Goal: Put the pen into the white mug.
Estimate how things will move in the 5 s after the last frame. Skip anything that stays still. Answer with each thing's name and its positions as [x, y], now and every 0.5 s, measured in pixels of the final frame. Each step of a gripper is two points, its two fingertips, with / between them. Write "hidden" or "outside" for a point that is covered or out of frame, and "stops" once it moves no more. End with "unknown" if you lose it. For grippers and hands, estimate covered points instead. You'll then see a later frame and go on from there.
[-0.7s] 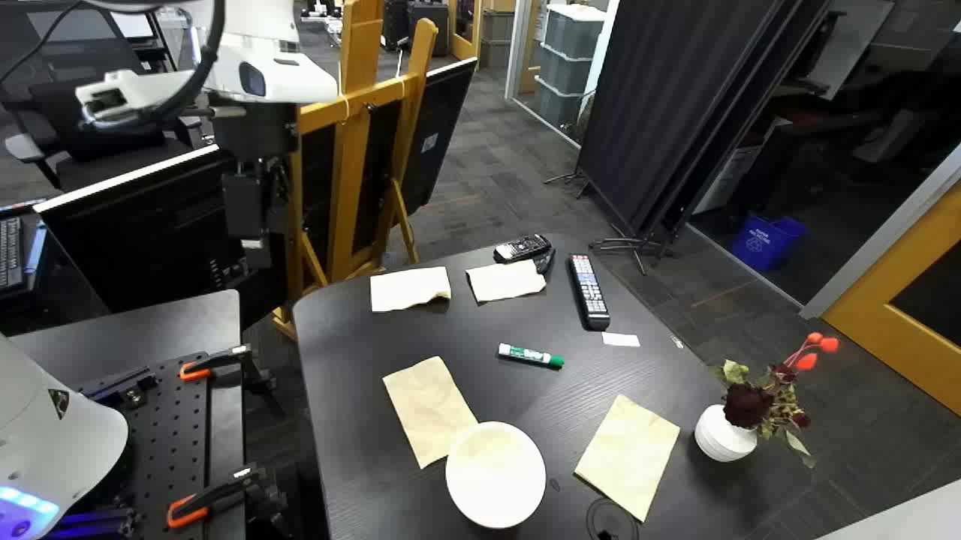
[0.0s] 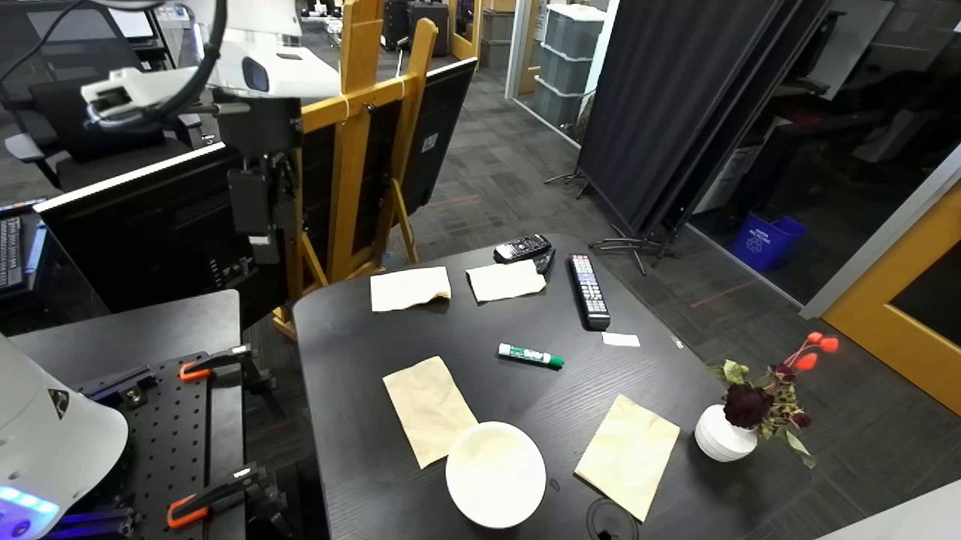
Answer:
gripper: [273, 260]/[290, 227] [352, 243]/[365, 207] [434, 256]/[445, 214] [477, 286]/[488, 241] [477, 284]/[487, 240] [487, 298]/[497, 254] [516, 328]/[526, 285] [531, 338]/[539, 298] [538, 354]/[545, 316] [535, 361]/[543, 324] [532, 367]/[540, 332]

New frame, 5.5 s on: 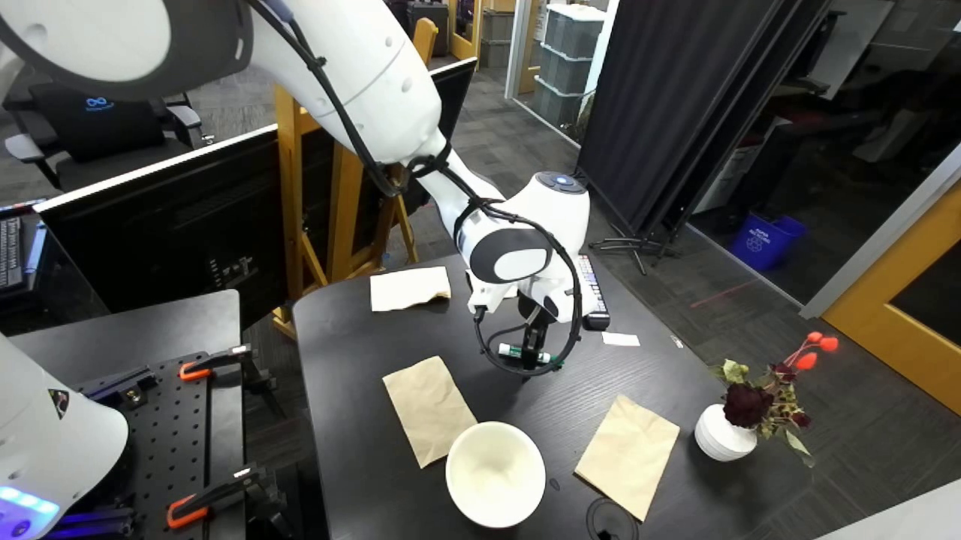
green and white marker pen: [530, 355] [533, 354] [547, 337] [565, 319] [576, 334] [566, 379] [533, 433] [512, 469] [502, 481] [514, 486] [506, 489]
gripper: [531, 368]/[536, 346] [534, 361]/[535, 354] [551, 344]/[553, 337] [567, 321]/[571, 313] [581, 338]/[586, 330] [566, 383]/[575, 375] [528, 437]/[539, 429] [505, 473]/[516, 466] [492, 482]/[504, 476] [483, 483]/[521, 463] [481, 476]/[534, 447]

